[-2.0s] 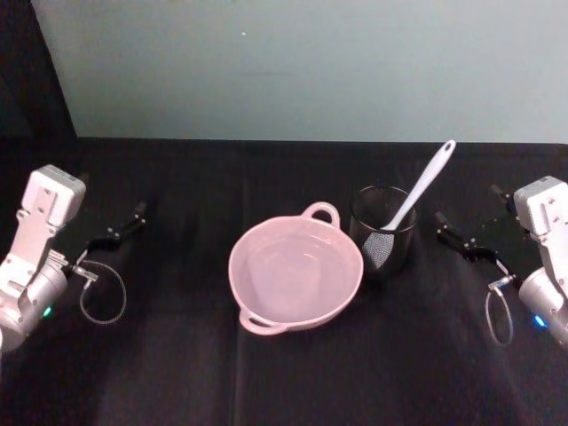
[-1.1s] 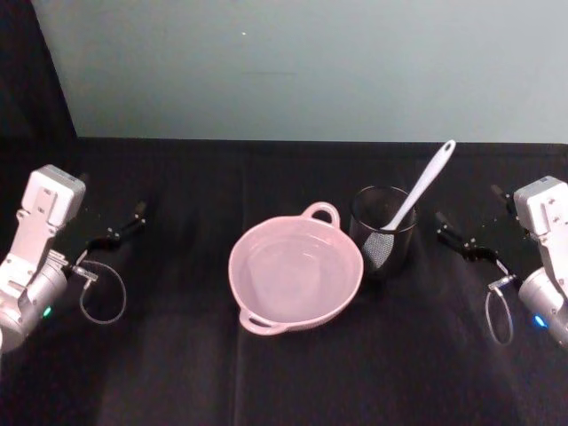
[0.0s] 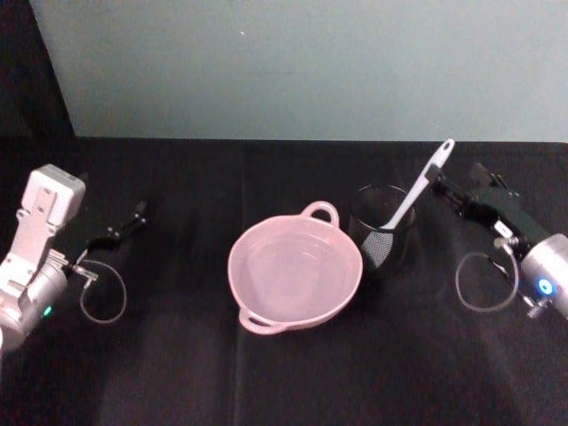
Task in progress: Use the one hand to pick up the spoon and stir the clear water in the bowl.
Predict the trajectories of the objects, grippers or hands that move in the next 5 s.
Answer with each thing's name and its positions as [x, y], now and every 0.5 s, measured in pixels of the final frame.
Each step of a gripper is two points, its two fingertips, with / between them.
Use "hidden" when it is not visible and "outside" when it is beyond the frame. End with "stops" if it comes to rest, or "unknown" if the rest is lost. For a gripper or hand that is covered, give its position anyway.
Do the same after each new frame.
white spatula spoon: [407, 206] [407, 206] [407, 206] [407, 206] [406, 196] [402, 170] [401, 152] [404, 146] [377, 160] [317, 196] [271, 232]
robot's right gripper: [431, 175]/[475, 170] [418, 143]/[439, 164] [418, 143]/[442, 158] [430, 149]/[443, 157] [436, 152]/[440, 154] [418, 123]/[423, 122] [412, 83]/[419, 80] [413, 83]/[419, 80] [420, 67]/[427, 64] [318, 108]/[323, 103] [268, 183]/[273, 178]

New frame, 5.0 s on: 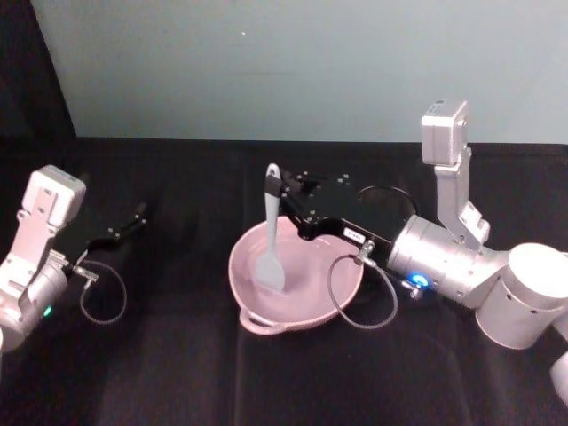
white spatula spoon: [271, 232] [261, 225] [290, 207] [329, 202] [274, 242] [254, 227] [308, 199] [313, 215] [267, 233] [267, 209] [320, 200]
robot's right gripper: [268, 183]/[273, 178] [254, 177]/[259, 172] [290, 151]/[296, 148] [331, 151]/[337, 147] [266, 198]/[271, 193] [243, 177]/[248, 172] [308, 147]/[313, 143] [309, 167]/[315, 162] [261, 185]/[267, 180] [267, 157]/[273, 153] [332, 143]/[338, 140]

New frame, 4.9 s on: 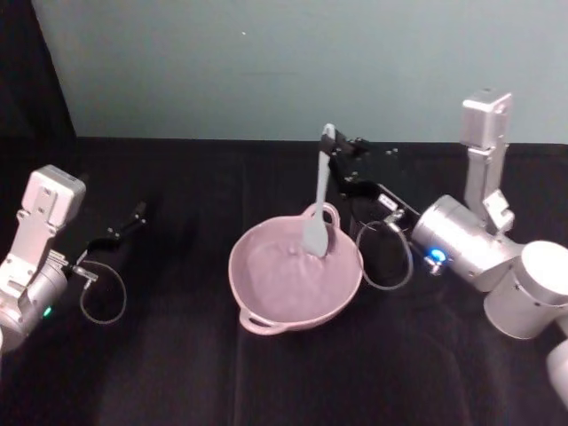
white spatula spoon: [320, 195] [317, 219] [258, 240] [285, 204] [308, 207] [319, 206] [322, 203] [325, 199] [299, 216] [270, 236] [297, 219]
robot's right gripper: [324, 142]/[330, 138] [314, 171]/[320, 167] [251, 194]/[257, 189] [280, 155]/[285, 151] [327, 149]/[333, 146] [266, 184]/[271, 179] [233, 181]/[238, 176] [304, 146]/[309, 143] [312, 162]/[318, 158] [250, 190]/[256, 185] [278, 157]/[284, 154]

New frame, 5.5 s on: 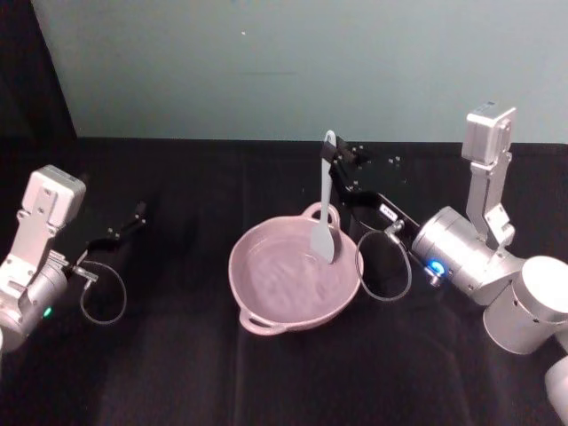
white spatula spoon: [325, 201] [272, 227] [257, 227] [299, 208] [286, 220] [251, 223] [296, 159] [366, 118] [377, 156] [386, 188] [390, 193]
robot's right gripper: [325, 149]/[331, 146] [265, 183]/[271, 179] [227, 179]/[233, 174] [297, 149]/[302, 146] [293, 159]/[299, 156] [233, 172]/[239, 167] [284, 96]/[290, 91] [379, 45]/[386, 41] [397, 81]/[403, 78] [395, 132]/[401, 130] [413, 135]/[419, 134]

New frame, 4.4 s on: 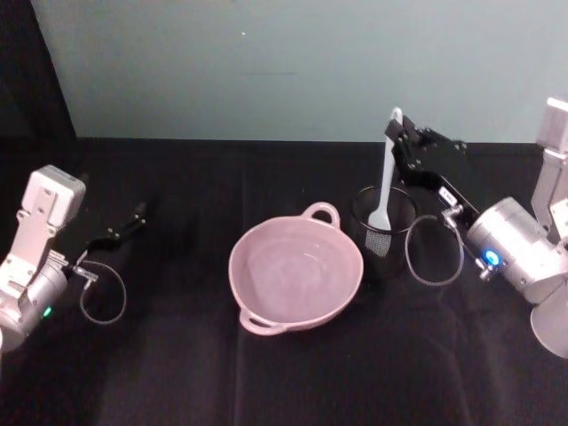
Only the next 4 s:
white spatula spoon: [385, 186] [389, 192] [393, 197] [400, 201] [408, 204] stops
robot's right gripper: [391, 127]/[398, 125] [411, 135]/[417, 134] [414, 142]/[419, 142] [429, 149]/[433, 150] [438, 145]/[447, 147] [438, 153]/[464, 158] [442, 190]/[488, 184] [456, 222]/[505, 207] [445, 210]/[494, 185]

